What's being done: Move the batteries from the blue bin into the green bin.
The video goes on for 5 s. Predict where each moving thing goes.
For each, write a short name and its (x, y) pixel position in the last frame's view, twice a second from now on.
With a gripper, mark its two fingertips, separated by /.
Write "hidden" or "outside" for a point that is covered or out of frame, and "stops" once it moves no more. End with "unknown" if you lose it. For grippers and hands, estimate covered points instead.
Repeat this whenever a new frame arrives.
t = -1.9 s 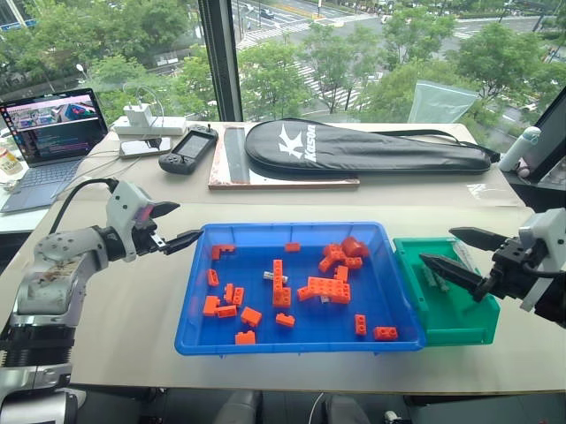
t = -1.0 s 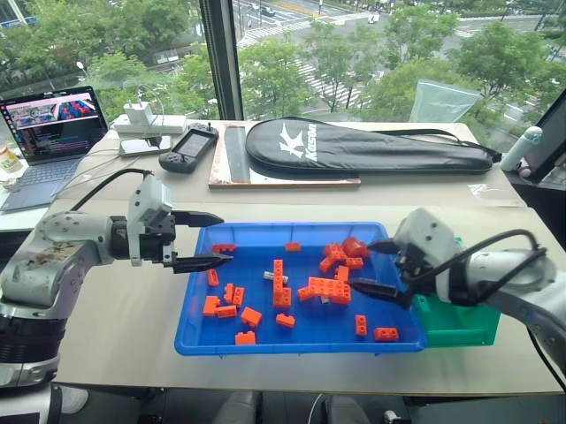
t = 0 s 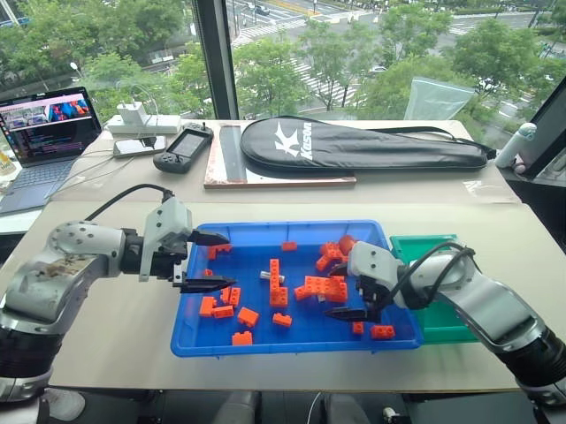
light grey battery: (320, 292) (321, 290) (322, 288) (319, 290) (319, 292) (319, 293) (356, 272) (392, 251) (433, 258) (421, 280) (420, 285)
large flat orange brick: (325, 286) (325, 295) (326, 305) (322, 317) (319, 327) (317, 335) (318, 335) (320, 335) (317, 335) stops
left gripper: (231, 241)/(237, 281) (233, 242)/(240, 282) (235, 243)/(243, 283) (236, 242)/(243, 282) (237, 244)/(244, 284) (238, 246)/(244, 285) (243, 243)/(250, 282) (249, 240)/(256, 279) (262, 235)/(269, 274) (268, 230)/(274, 269) (264, 227)/(272, 267)
right gripper: (328, 273)/(323, 313) (332, 283)/(328, 315) (335, 292)/(333, 317) (330, 289)/(330, 319) (327, 279)/(326, 315) (321, 272)/(322, 312) (357, 254)/(354, 289) (394, 236)/(387, 267) (439, 239)/(430, 270) (439, 235)/(431, 275) (356, 213)/(348, 250)

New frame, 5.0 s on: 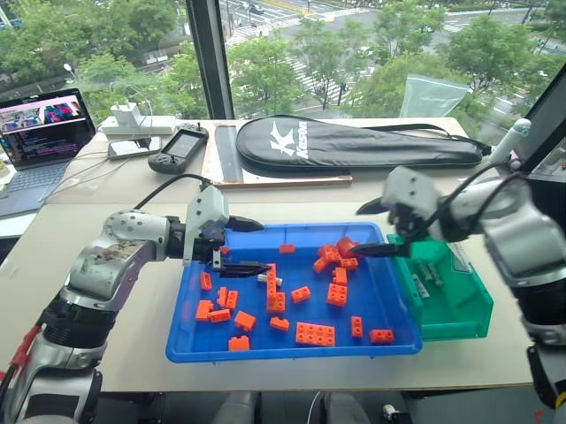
square orange brick: (329, 253) (329, 253) (328, 253) (315, 270) (304, 307) (302, 317) (300, 316) stops
left gripper: (264, 227)/(272, 267) (254, 226)/(262, 267) (254, 221)/(264, 260) (256, 222)/(266, 261) (257, 223)/(267, 261) (261, 223)/(270, 261) stops
right gripper: (356, 213)/(348, 250) (335, 235)/(332, 270) (328, 243)/(325, 265) (315, 260)/(313, 283) (307, 269)/(310, 305) (346, 250)/(346, 280) (355, 248)/(355, 269) (351, 244)/(351, 264) (347, 243)/(350, 261) (345, 246)/(351, 266) (343, 249)/(348, 267)

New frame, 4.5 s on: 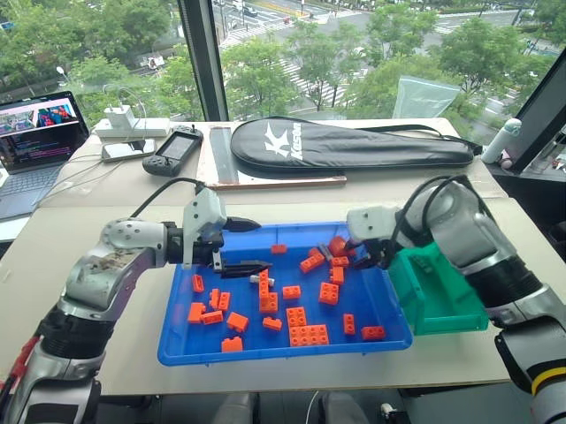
small orange brick: (340, 261) (341, 261) (343, 261) (323, 281) (311, 298) stops
right gripper: (345, 246)/(351, 266) (343, 249)/(348, 267) (341, 252)/(344, 267) (319, 273)/(322, 288) (321, 228)/(319, 257) (322, 232)/(318, 245) (318, 242)/(320, 250) (317, 246)/(322, 254) (322, 248)/(327, 255) (317, 247)/(322, 253) (314, 245)/(319, 252)

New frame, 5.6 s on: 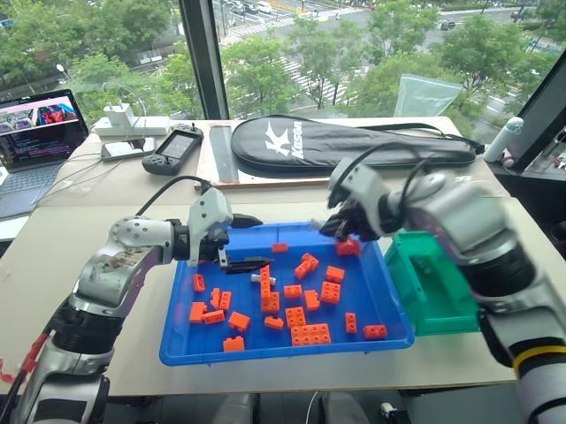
grey battery: (319, 226) (417, 223) (426, 268) (421, 263) hidden hidden hidden (417, 261) stops
long L-shaped orange brick: (268, 290) (272, 289) (270, 289) (268, 289) (269, 289) (267, 289) (265, 289) (265, 290) (267, 287) (288, 280) (322, 269)
left gripper: (264, 223)/(274, 261) (274, 212)/(283, 250) (269, 208)/(278, 246) (229, 203)/(242, 238) (214, 216)/(228, 250) (210, 218)/(225, 252) (210, 216)/(225, 250) (210, 215)/(225, 249) (212, 213)/(227, 247) (218, 212)/(233, 245) (229, 210)/(241, 244)
right gripper: (320, 225)/(319, 232) (423, 222)/(418, 231) (445, 246)/(430, 265) (371, 195)/(358, 230) (286, 237)/(278, 275) (265, 250)/(259, 287) (258, 251)/(252, 288) (259, 260)/(254, 298) (262, 260)/(258, 295) (286, 247)/(278, 280) (324, 227)/(312, 257)

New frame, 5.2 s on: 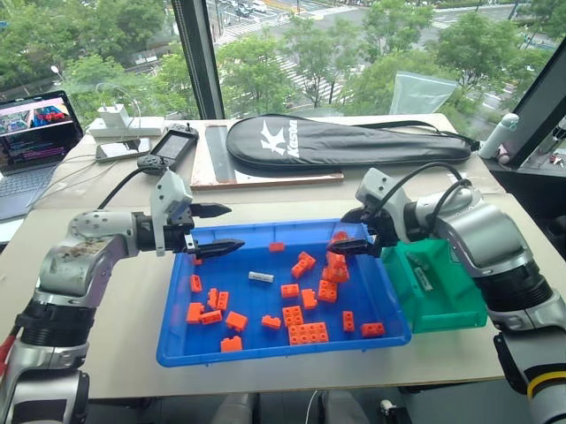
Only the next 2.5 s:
white battery: (261, 277) (261, 277) (261, 276) (289, 269) (359, 255) (430, 240)
long L-shaped orange brick: (336, 265) (348, 264) (348, 264) hidden hidden (351, 264)
left gripper: (233, 209)/(245, 243) (228, 213)/(241, 247) (212, 224)/(223, 260) (203, 231)/(212, 269) (220, 225)/(226, 264) (237, 218)/(240, 260)
right gripper: (340, 219)/(325, 247) (296, 230)/(284, 264) (268, 257)/(257, 283) (296, 263)/(291, 274) (367, 251)/(360, 261) (438, 238)/(430, 248)

